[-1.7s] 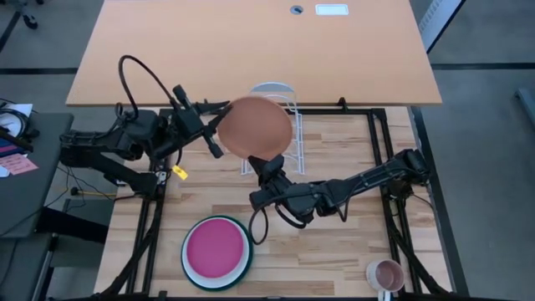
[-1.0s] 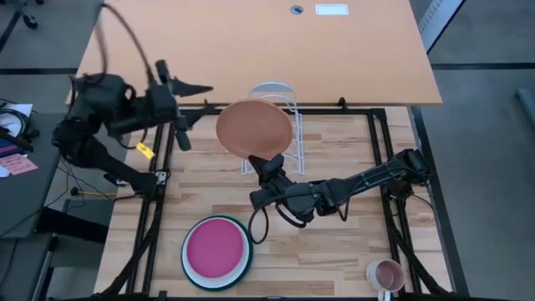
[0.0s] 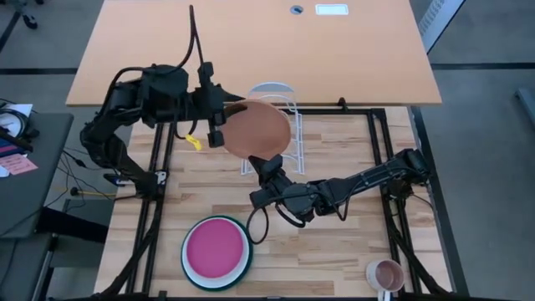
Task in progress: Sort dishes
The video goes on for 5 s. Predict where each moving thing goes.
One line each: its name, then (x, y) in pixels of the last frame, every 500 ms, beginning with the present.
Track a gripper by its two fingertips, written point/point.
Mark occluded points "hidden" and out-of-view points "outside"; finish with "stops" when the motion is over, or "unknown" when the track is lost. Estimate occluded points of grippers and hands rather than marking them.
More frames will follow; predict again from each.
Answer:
brown plate: (254, 130) (252, 126) (250, 122) (251, 121) (259, 125) (266, 128) (273, 133) (273, 142) (274, 146) (275, 150) (276, 154)
robot's left gripper: (245, 101)/(246, 108) (244, 103)/(245, 104) (240, 97)/(241, 98) (242, 101)/(242, 102) (255, 90)/(255, 92) (266, 101)/(267, 102) (267, 112)/(268, 113) (268, 122)/(268, 124) (270, 125)/(270, 127) (268, 130)/(269, 133) (272, 134)/(273, 137)
robot's right gripper: (251, 157)/(251, 157) (251, 155)/(251, 154) (251, 165)/(251, 162) (258, 185)/(259, 180) (290, 197)/(295, 190) (301, 173)/(306, 167) stops

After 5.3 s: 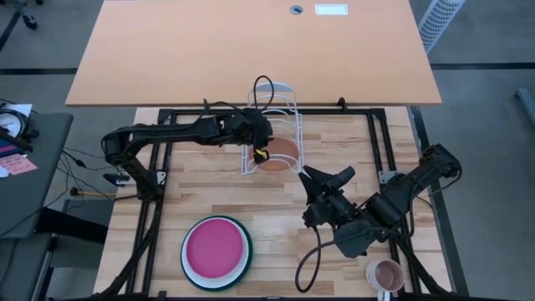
robot's left gripper: (272, 134)/(273, 138) (272, 133)/(274, 138) (275, 134)/(276, 139) (274, 133)/(276, 138) (270, 128)/(271, 134) (253, 134)/(254, 140) (230, 147)/(231, 154) (216, 142)/(218, 148) stops
robot's right gripper: (300, 172)/(305, 166) (300, 172)/(305, 166) (300, 172)/(305, 166) (300, 172)/(305, 166) (301, 172)/(305, 166) (301, 172)/(305, 166) (300, 172)/(305, 165) (291, 149)/(293, 144) (307, 139)/(307, 139) (306, 145)/(307, 145) (302, 151)/(302, 151)

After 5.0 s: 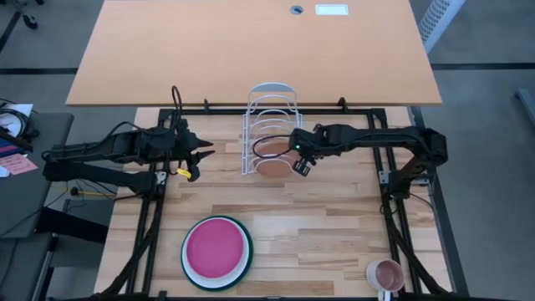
robot's left gripper: (213, 144)/(215, 150) (213, 144)/(215, 150) (213, 144)/(215, 150) (213, 144)/(215, 150) (213, 144)/(215, 150) (209, 162)/(210, 167) (206, 194)/(207, 199) (205, 223)/(204, 229) (205, 218)/(205, 225) (205, 214)/(206, 226) (206, 212)/(208, 222)
robot's right gripper: (302, 151)/(302, 151) (301, 150)/(301, 150) (297, 151)/(297, 151) (299, 152)/(299, 152) (297, 152)/(297, 152) (291, 173)/(291, 173) (293, 194)/(293, 193) (293, 200)/(294, 199) stops

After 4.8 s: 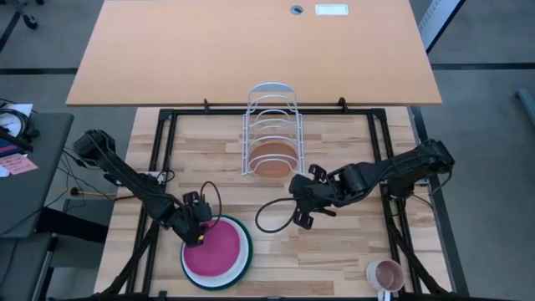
pink plate: (211, 247) (211, 243) (212, 242) (211, 239) (211, 238) (211, 239) (211, 240) (210, 238) (208, 237) stops
robot's left gripper: (205, 214)/(206, 226) (208, 211)/(208, 218) (209, 209)/(210, 215) (208, 210)/(208, 210) (209, 209)/(209, 209) (212, 210)/(212, 211) (212, 209)/(212, 212) (212, 210)/(212, 212) (208, 207)/(208, 210) (201, 201)/(202, 208) (196, 199)/(198, 207)
robot's right gripper: (293, 199)/(293, 197) (277, 202)/(277, 200) (234, 234)/(233, 231) (230, 251)/(229, 248) (227, 258)/(227, 257) (228, 259)/(228, 259) (232, 257)/(232, 257) stops

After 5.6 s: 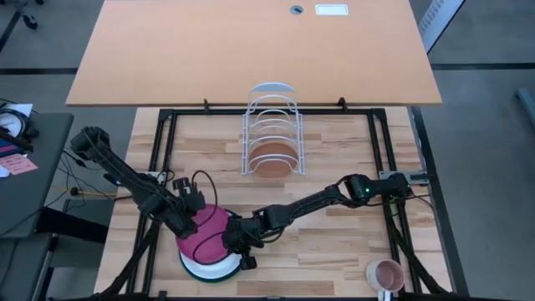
pink plate: (204, 233) (207, 218) (216, 184) (209, 149) (220, 146) (231, 142) (228, 129) (205, 100) (215, 107) (226, 115) (222, 128)
robot's left gripper: (198, 204)/(198, 205) (201, 193)/(201, 193) (203, 157)/(203, 157) (179, 121)/(179, 121) (193, 132)/(193, 132) (229, 146)/(229, 146) (185, 98)/(185, 98) (176, 80)/(177, 80) (198, 68)/(198, 68) (203, 95)/(203, 95) (196, 107)/(196, 107)
robot's right gripper: (232, 254)/(232, 254) (242, 244)/(242, 244) (270, 216)/(271, 215) (289, 192)/(289, 191) (288, 189)/(288, 189) (305, 203)/(305, 202) (307, 204)/(307, 203) (304, 195)/(304, 195) (304, 199)/(304, 199) stops

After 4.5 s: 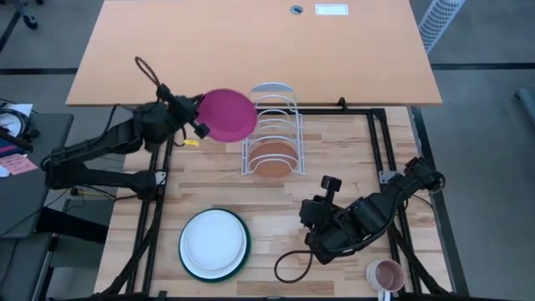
pink plate: (226, 115) (222, 128) (209, 149) (154, 215) (139, 230) (155, 215) (191, 178) (225, 135) (226, 131) (224, 121) (230, 125)
robot's left gripper: (203, 95)/(203, 95) (196, 107)/(196, 107) (205, 121)/(205, 121) (171, 178)/(171, 178) (157, 196)/(157, 196) (167, 180)/(167, 180) (203, 133)/(203, 133) (201, 112)/(201, 112) (201, 111)/(201, 111) (201, 106)/(201, 106) (209, 111)/(209, 111)
robot's right gripper: (303, 200)/(303, 200) (303, 200)/(303, 200) (301, 196)/(302, 196) (300, 197)/(300, 196) (299, 197)/(299, 197) (299, 196)/(299, 196) (299, 196)/(299, 196) (299, 196)/(299, 195) (289, 178)/(289, 177) (284, 164)/(286, 162) (275, 159)/(277, 156)

